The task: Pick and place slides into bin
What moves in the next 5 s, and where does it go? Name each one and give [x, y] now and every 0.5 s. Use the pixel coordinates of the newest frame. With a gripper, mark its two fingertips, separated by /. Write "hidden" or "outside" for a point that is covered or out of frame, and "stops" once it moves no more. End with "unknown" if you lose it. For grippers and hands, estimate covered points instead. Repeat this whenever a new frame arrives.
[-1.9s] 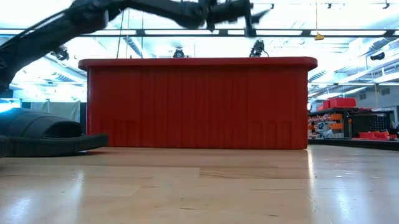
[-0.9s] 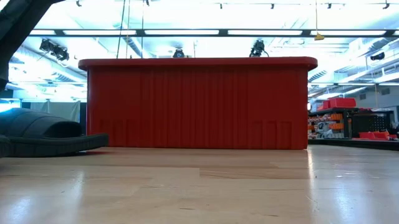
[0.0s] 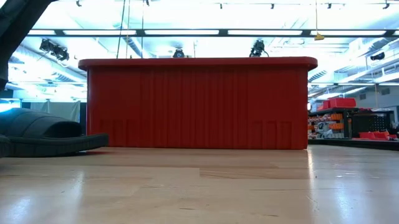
pink slide sandal: hidden [386, 175] [385, 172] [382, 166] [371, 166] [355, 166] [343, 167] [344, 172] [341, 173] [339, 172] [333, 171]

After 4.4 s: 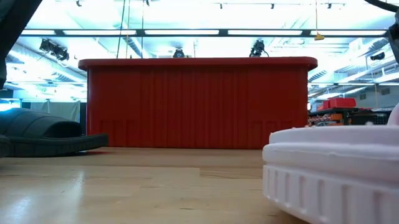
pink slide sandal: [340, 172] [334, 172] [330, 168] [327, 162] [320, 163] [313, 165] [312, 164] [312, 163] [312, 162] hidden hidden
robot's right gripper: outside outside outside outside outside outside outside outside outside outside [238, 34]/[238, 34]

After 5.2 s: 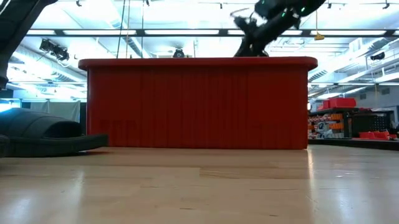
black slide sandal: [44, 135] [44, 135] [44, 135] [44, 135] [44, 135] [44, 135] [44, 135] [44, 135] [46, 136] [50, 137] [57, 130]
robot's left gripper: outside outside outside outside outside outside outside [65, 59]/[86, 55] [23, 110]/[49, 106] [11, 111]/[38, 108] [56, 130]/[77, 121]
robot's right gripper: [231, 60]/[231, 60] [234, 98]/[234, 98] [233, 111]/[237, 113] [234, 84]/[239, 87] outside outside outside outside outside outside outside/[265, 7]

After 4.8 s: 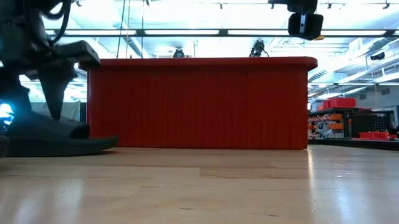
black slide sandal: [52, 138] [78, 99] [149, 14] [167, 60] hidden hidden hidden hidden hidden hidden hidden
robot's left gripper: [32, 124]/[57, 118] [110, 94]/[112, 93] outside [207, 52]/[208, 51] [240, 93]/[240, 92] [249, 110]/[254, 97] [243, 118]/[251, 100] [246, 76]/[249, 58] [236, 102]/[245, 86] [246, 96]/[253, 79] [248, 50]/[249, 34]
robot's right gripper: outside/[266, 5] outside/[262, 2] outside outside outside outside outside outside outside outside outside

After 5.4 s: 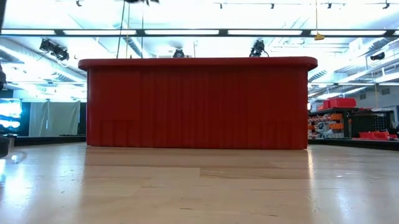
robot's right gripper: outside outside outside/[14, 38] outside/[15, 126] outside/[33, 142] outside/[22, 148] outside outside outside [213, 21]/[213, 22] [199, 93]/[200, 93]

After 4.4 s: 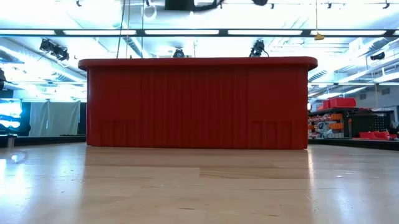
robot's left gripper: outside outside outside outside outside outside outside outside [69, 20]/[73, 10] [102, 44]/[104, 32] [109, 39]/[105, 24]
robot's right gripper: [212, 6]/[212, 7] [200, 81]/[201, 82] [195, 112]/[200, 114] [201, 66]/[207, 70] outside outside [309, 12]/[310, 18] [289, 8]/[287, 17] [294, 9]/[290, 19] [300, 9]/[295, 19] [299, 10]/[295, 21]

